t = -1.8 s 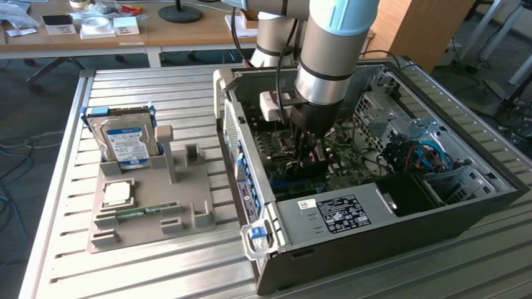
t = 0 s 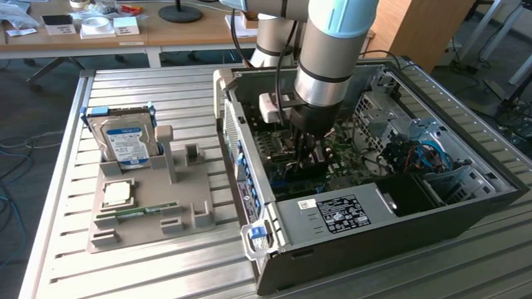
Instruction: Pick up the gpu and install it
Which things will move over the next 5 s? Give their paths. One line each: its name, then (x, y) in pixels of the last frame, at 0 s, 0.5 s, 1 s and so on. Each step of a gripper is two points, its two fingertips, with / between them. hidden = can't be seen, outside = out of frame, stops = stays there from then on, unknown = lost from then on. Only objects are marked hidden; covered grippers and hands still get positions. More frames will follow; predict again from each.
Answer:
gripper: (296, 163)/(299, 169) (296, 163)/(299, 169) (296, 163)/(299, 169) (296, 162)/(299, 169) (295, 159)/(301, 173) (295, 157)/(301, 173) (296, 153)/(303, 170) (297, 148)/(304, 165) (299, 143)/(306, 160) (300, 138)/(308, 155) (302, 132)/(310, 149)

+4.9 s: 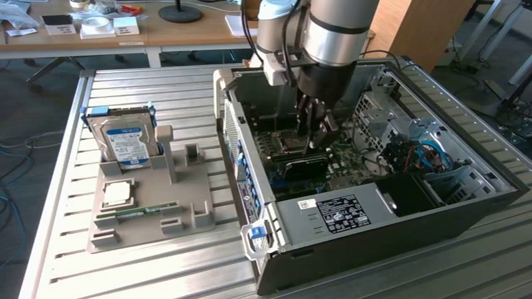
gripper: (302, 133)/(309, 150) (302, 131)/(310, 148) (302, 131)/(310, 148) (302, 131)/(310, 148) (304, 135)/(308, 145) (306, 139)/(306, 141) stops

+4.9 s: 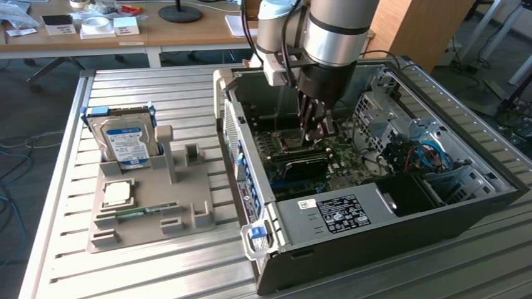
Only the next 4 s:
gripper: (305, 143)/(305, 144) (305, 143)/(305, 143) (304, 142)/(304, 142) (303, 144)/(303, 145) (302, 148)/(302, 148) (301, 151)/(301, 151) stops

